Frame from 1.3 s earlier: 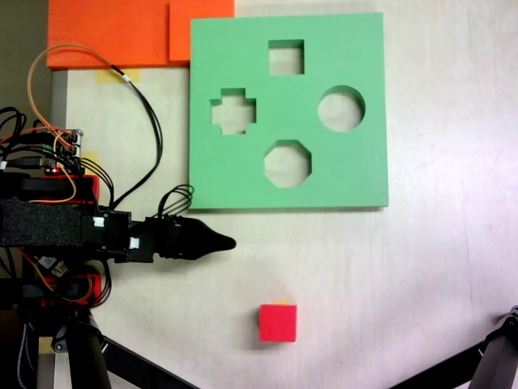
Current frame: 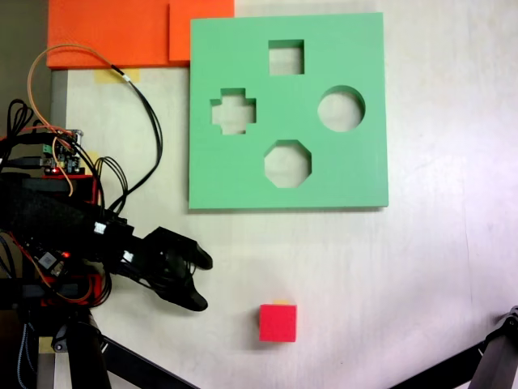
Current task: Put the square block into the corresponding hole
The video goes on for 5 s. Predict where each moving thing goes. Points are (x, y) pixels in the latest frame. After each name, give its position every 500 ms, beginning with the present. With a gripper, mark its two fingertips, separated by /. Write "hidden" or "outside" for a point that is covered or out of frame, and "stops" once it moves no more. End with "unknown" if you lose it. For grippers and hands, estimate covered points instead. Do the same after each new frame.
red square block: (278, 323) (278, 323) (278, 323) (278, 323) hidden hidden hidden (260, 301) (260, 228) (268, 114) (270, 76)
black robot gripper: (210, 264)/(205, 306) (221, 272)/(215, 321) (232, 279)/(224, 336) (248, 289)/(240, 351) (267, 296)/(262, 355) (282, 303)/(279, 352) (281, 302)/(279, 335) (270, 291)/(267, 325) (261, 210)/(257, 246) (265, 95)/(261, 130) (268, 56)/(265, 91)

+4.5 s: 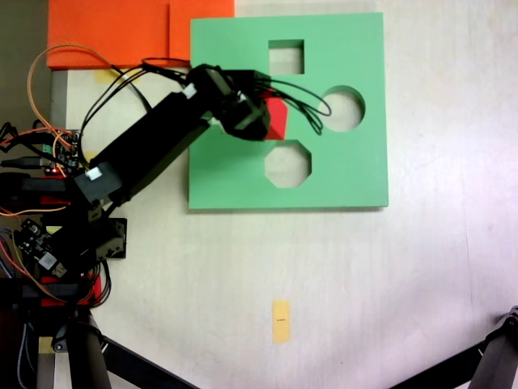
red square block: (268, 114) (270, 76) (272, 65) (281, 57) (285, 54) stops
black robot gripper: (265, 95)/(261, 130) (268, 56)/(265, 91) (271, 46)/(268, 81) (278, 38)/(275, 72) (282, 35)/(280, 70) (285, 35)/(284, 72) (288, 34)/(289, 89) (281, 46)/(292, 111) (261, 167)/(264, 232) (252, 249)/(249, 278) (246, 254)/(246, 256)

